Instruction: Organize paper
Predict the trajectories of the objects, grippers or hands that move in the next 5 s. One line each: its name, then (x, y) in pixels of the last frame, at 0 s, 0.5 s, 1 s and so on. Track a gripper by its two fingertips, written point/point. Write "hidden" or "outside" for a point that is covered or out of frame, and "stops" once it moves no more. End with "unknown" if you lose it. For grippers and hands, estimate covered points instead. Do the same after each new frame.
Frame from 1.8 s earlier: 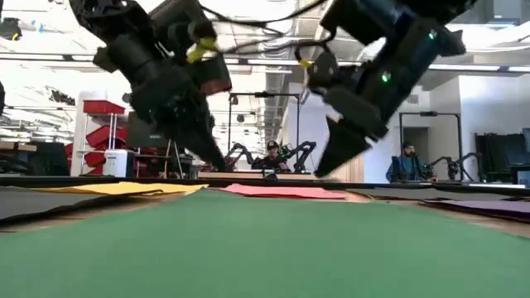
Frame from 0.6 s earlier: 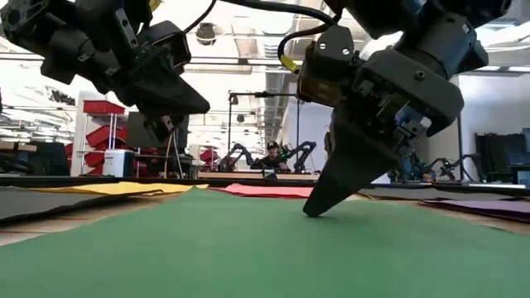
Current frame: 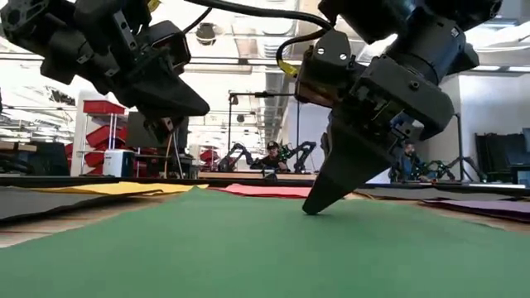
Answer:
dark gray paper sheet: (427, 194) (427, 194) (427, 194) (427, 194) (427, 194) (427, 194) (427, 194) (427, 194) (426, 193) (418, 188) (413, 184)
left gripper: (209, 110)/(161, 142) (203, 150)/(148, 158) (161, 183)/(154, 180) (162, 183)/(157, 182) (163, 184)/(159, 183) (165, 185)/(161, 184) (198, 139)/(169, 148) (223, 106)/(175, 121) (218, 124)/(171, 127) (214, 128)/(164, 131) (215, 128)/(170, 130)
right gripper: (306, 210)/(311, 214) (339, 140)/(343, 142) (358, 158)/(363, 161) (353, 159)/(357, 162) (347, 159)/(352, 162) (342, 160)/(346, 162) (375, 178)/(374, 174) (400, 194)/(393, 186) (392, 198)/(383, 192) (385, 190)/(379, 185) (372, 167)/(369, 165)

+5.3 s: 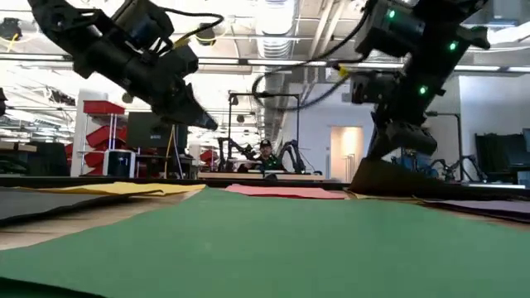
dark gray paper sheet: (409, 181) (407, 173) (405, 170) (403, 170) (402, 170) (395, 167) (366, 152) (336, 138) (271, 99) (152, 164) (48, 191)
left gripper: (217, 127)/(186, 126) (280, 121)/(233, 117) (329, 131)/(278, 126) (349, 139)/(311, 137) (355, 139)/(336, 139) (354, 132)/(350, 134) (321, 98)/(318, 100) (288, 64)/(285, 65) outside outside outside
right gripper: (369, 160)/(367, 158) (370, 141)/(367, 139) (370, 133)/(367, 131) (367, 132)/(364, 130) (363, 131)/(360, 130) (361, 126)/(358, 125) (369, 102)/(366, 100) (377, 78)/(373, 75) stops

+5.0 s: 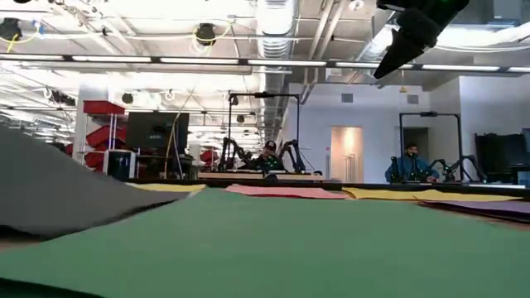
dark gray paper sheet: (46, 192) (28, 198) (24, 199) (25, 201) (28, 202) (31, 205) (25, 209) stops
dark gray paper stack: hidden (37, 204) (37, 204) (37, 207) (37, 211) (37, 214) stops

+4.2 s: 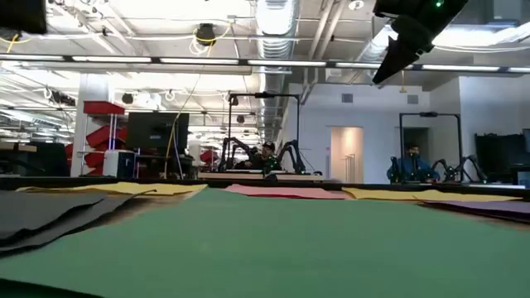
dark gray paper sheet: (25, 211) (25, 211) (25, 211) (25, 211) (26, 204) (27, 201) (28, 200) (27, 200) (26, 200) stops
dark gray paper stack: (37, 218) (37, 218) (37, 218) (37, 218) (35, 210) (35, 207) (35, 207) (35, 206) (32, 205) (29, 204) (28, 202)
left gripper: outside outside outside (40, 204)/(33, 204) (27, 206)/(20, 206) (81, 193)/(73, 194) (179, 171)/(172, 171) (156, 194)/(150, 194) (136, 202)/(131, 202) (130, 190)/(125, 190) (87, 196)/(81, 196)

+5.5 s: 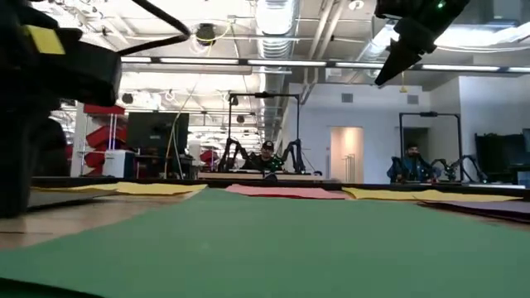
yellow paper sheet: (426, 195) (426, 195) (426, 195) (426, 195) (426, 195) (424, 195) (423, 194) (425, 195) (423, 194) (417, 190) (405, 180)
left gripper: (15, 217)/(7, 217) (64, 203)/(55, 203) (173, 167)/(155, 170) (231, 150)/(177, 167) (234, 156)/(182, 168) (241, 145)/(188, 162) (253, 132)/(203, 147) (272, 125)/(224, 127) (271, 127)/(224, 128) (278, 127)/(230, 127) (297, 123)/(246, 123)
right gripper: (378, 85)/(374, 82) (380, 93)/(376, 89) (384, 130)/(381, 126) (383, 171)/(377, 162) (370, 198)/(366, 188) (364, 193)/(361, 189) (368, 183)/(365, 179) (374, 180)/(370, 176) (369, 184)/(367, 181) (366, 178)/(363, 175) (363, 156)/(360, 153)

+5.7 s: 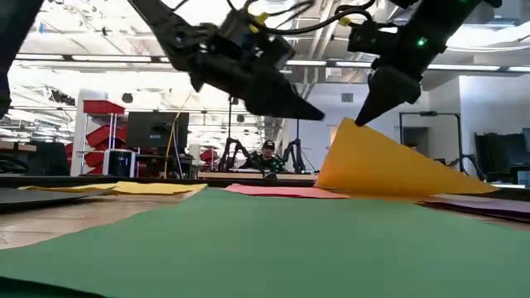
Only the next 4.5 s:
yellow paper sheet: (387, 167) (388, 168) (391, 171) (398, 179) (405, 188) (411, 195) stops
left gripper: (324, 117)/(269, 118) (332, 125)/(272, 123) (338, 133)/(278, 129) (335, 143)/(295, 141) (333, 153)/(313, 153) (327, 151)/(316, 156) (311, 97)/(267, 123) (299, 99)/(253, 125) stops
right gripper: (359, 126)/(355, 123) (358, 126)/(354, 123) (358, 127)/(354, 124) (361, 131)/(357, 127) (364, 134)/(360, 131) (370, 147)/(365, 142) (388, 199)/(382, 187) (384, 201)/(378, 192) (380, 199)/(376, 196) (369, 180)/(366, 177)

